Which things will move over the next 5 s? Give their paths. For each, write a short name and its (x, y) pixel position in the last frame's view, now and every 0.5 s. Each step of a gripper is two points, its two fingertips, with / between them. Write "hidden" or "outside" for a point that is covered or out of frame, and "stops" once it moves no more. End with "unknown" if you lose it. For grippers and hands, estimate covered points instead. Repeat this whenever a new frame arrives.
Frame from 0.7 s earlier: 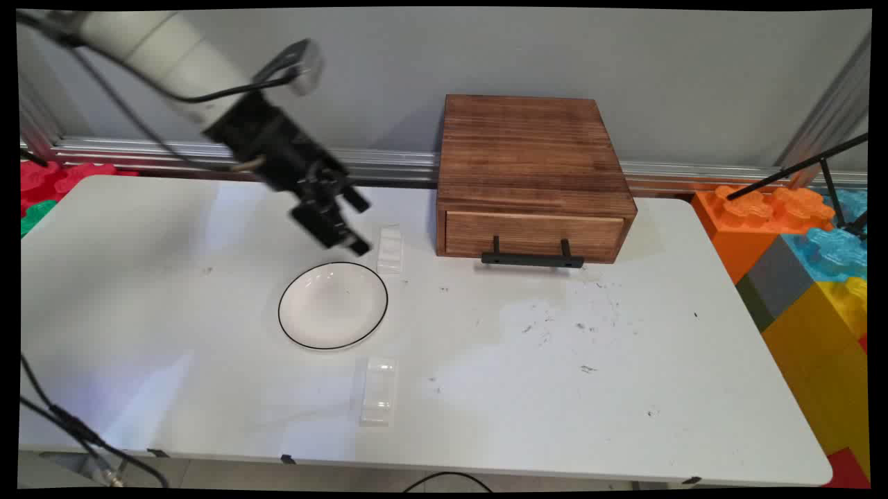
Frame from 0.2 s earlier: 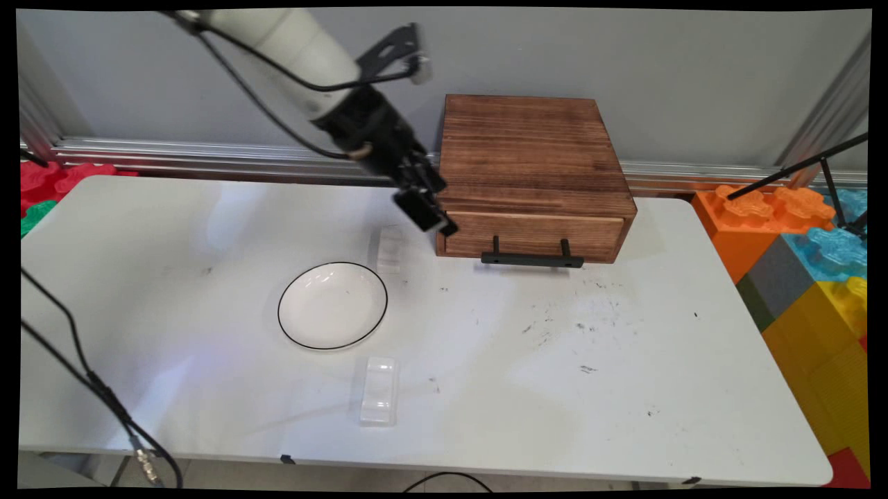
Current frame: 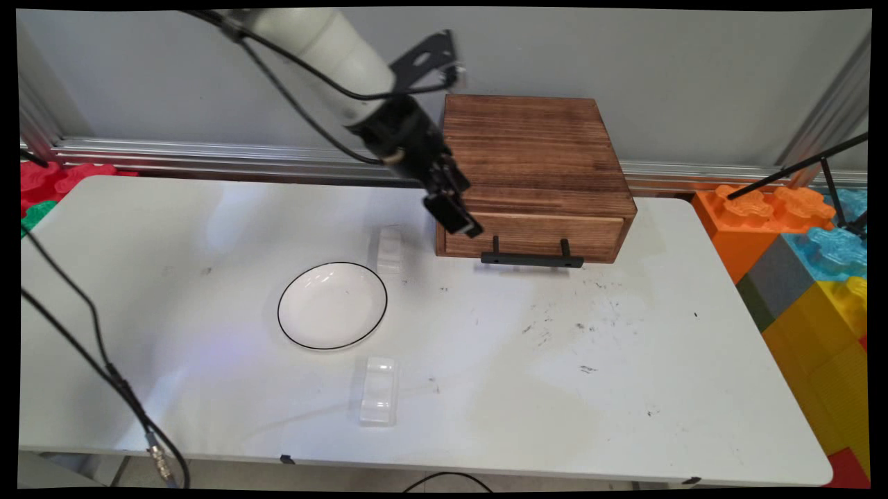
wooden drawer with black handle: (533, 236) (533, 236) (533, 236) (533, 236) (533, 236) (533, 238) (534, 240) (535, 247) (536, 257) (539, 269) (542, 283)
metal knife: hidden hidden hidden hidden hidden hidden hidden hidden hidden (526, 230) (529, 248)
metal fork: hidden hidden hidden hidden hidden hidden hidden hidden hidden (535, 266) (538, 289)
black robot gripper: (476, 233)/(465, 187) (507, 251)/(499, 204) (520, 271)/(512, 225) (528, 290)/(519, 246) (531, 298)/(523, 255) (533, 307)/(525, 264) (534, 317)/(527, 272) (535, 334)/(529, 288) (538, 359)/(531, 311) (542, 393)/(535, 341) (547, 428)/(540, 373)

